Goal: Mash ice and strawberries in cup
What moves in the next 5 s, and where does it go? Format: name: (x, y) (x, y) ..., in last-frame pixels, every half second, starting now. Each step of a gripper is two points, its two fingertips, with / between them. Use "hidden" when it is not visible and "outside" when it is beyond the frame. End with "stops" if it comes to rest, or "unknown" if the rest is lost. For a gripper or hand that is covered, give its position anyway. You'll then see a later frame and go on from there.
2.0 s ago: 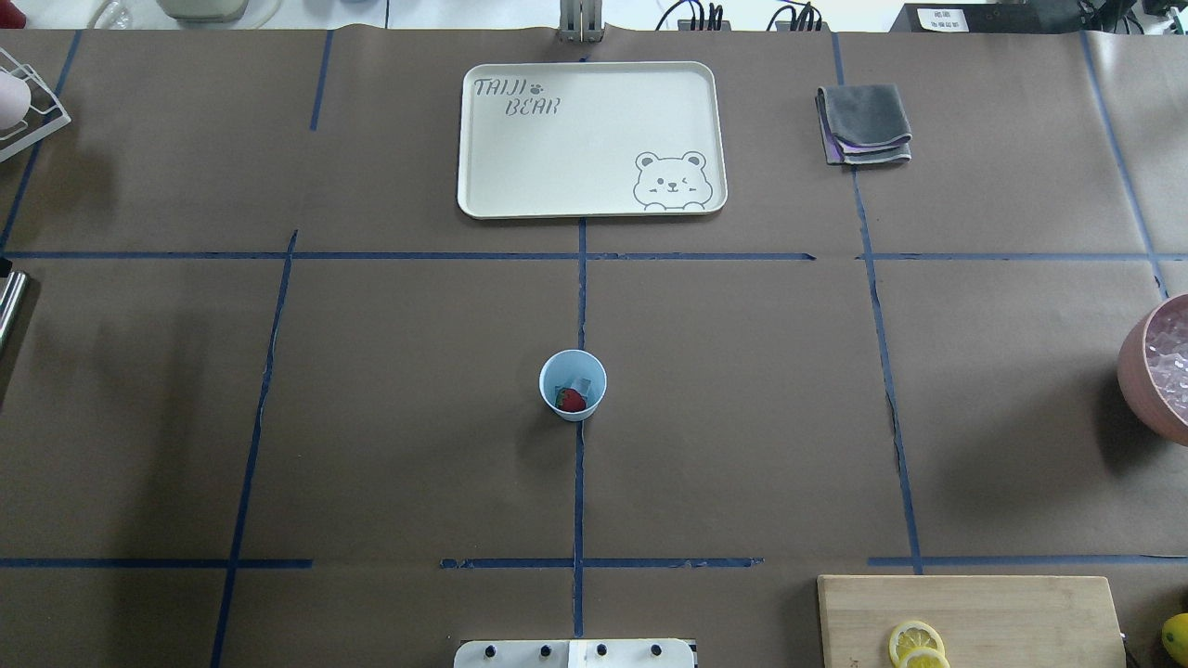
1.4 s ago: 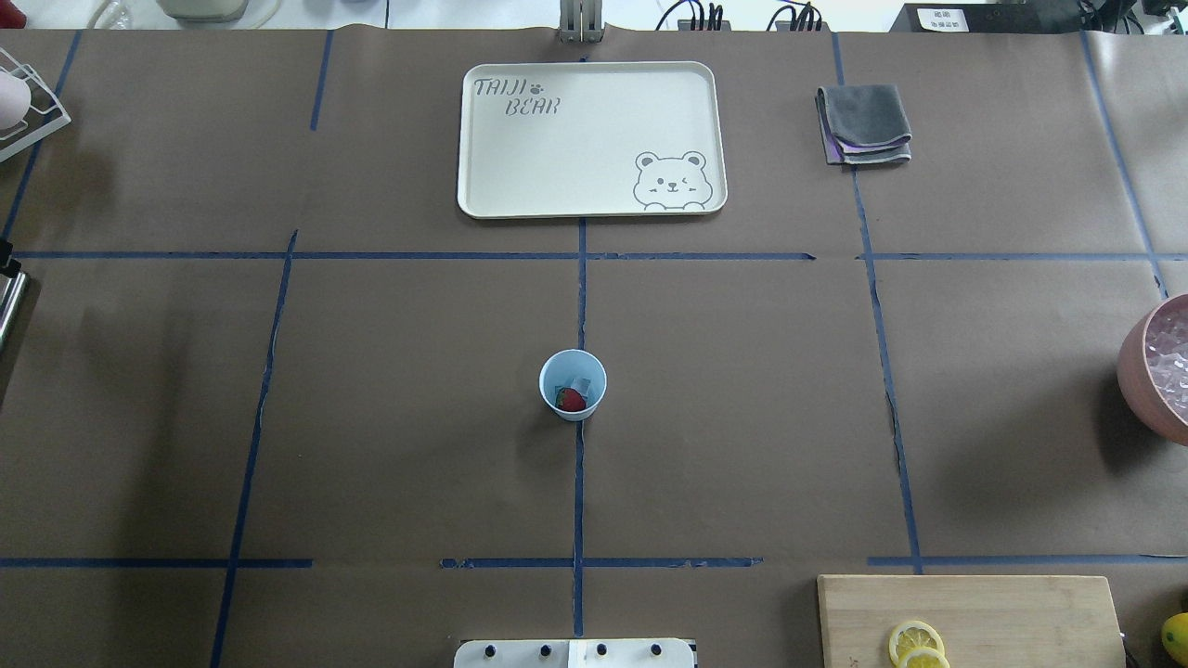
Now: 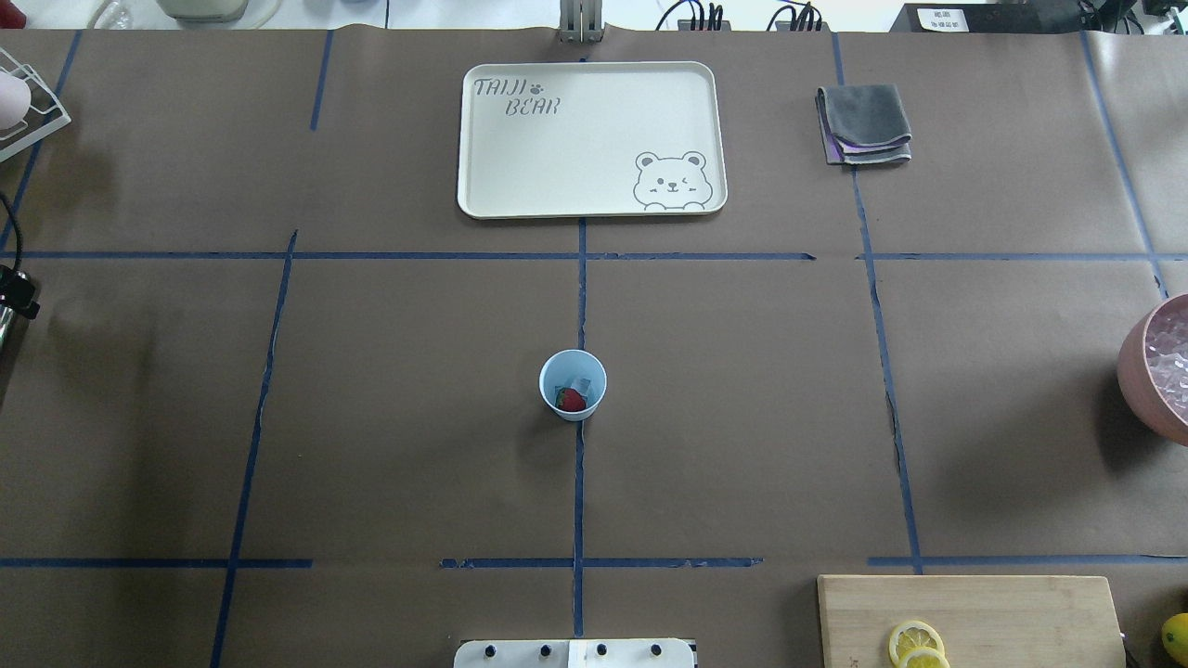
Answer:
steel muddler with black tip: (7, 310) (7, 310) (7, 310) (38, 310) (103, 309) (169, 308) (414, 355) (545, 338) (605, 327) stops
robot's left gripper: outside/(38, 315) outside/(36, 317) outside/(40, 322) (8, 322)/(35, 324) (63, 292)/(82, 294) (226, 275)/(244, 279) (438, 311)/(455, 320) (585, 300)/(605, 314) (621, 277)/(643, 296) (617, 267)/(638, 286) (613, 278)/(633, 297)

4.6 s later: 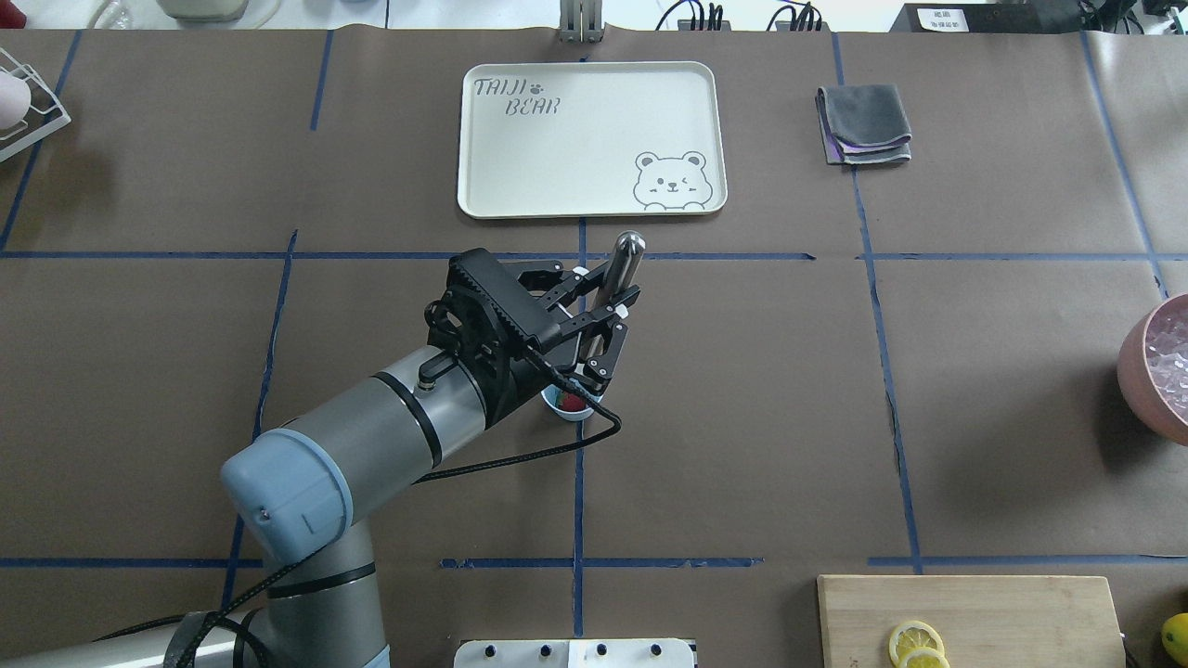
steel muddler with black tip: (605, 314) (600, 327) (596, 338) (593, 346) (598, 344) (576, 308) (546, 263) (480, 226) (315, 212) (190, 227) (60, 278)
robot's left gripper: (616, 270)/(637, 289) (613, 280)/(632, 300) (607, 299)/(625, 319) (600, 320)/(617, 339) (605, 320)/(622, 340) (629, 285)/(647, 307) (606, 242)/(626, 264) (511, 207)/(529, 227) (331, 177)/(349, 196) (160, 196)/(180, 210) (63, 247)/(86, 254)

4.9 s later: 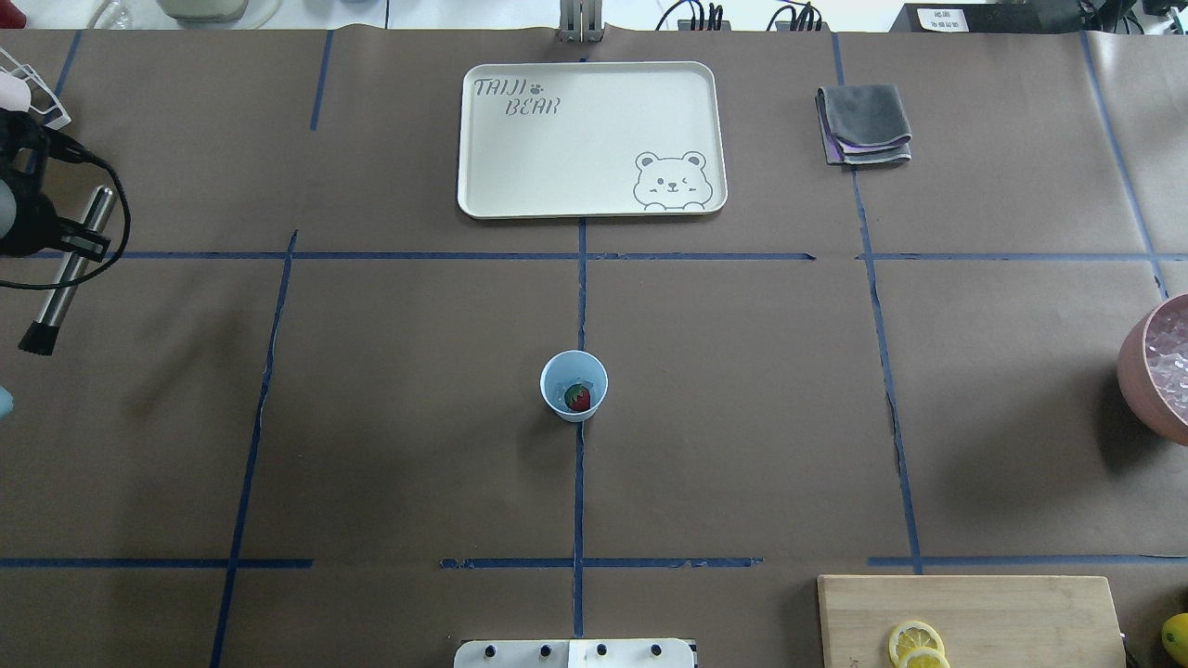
steel muddler with black tip: (67, 271) (22, 312) (9, 321) stops
robot's left gripper: (76, 240)/(99, 249) (26, 282)/(48, 284) (13, 312)/(35, 313) (1, 325)/(23, 327) outside/(12, 339) outside/(9, 341) outside/(10, 342) outside/(21, 340) outside/(20, 298) outside outside

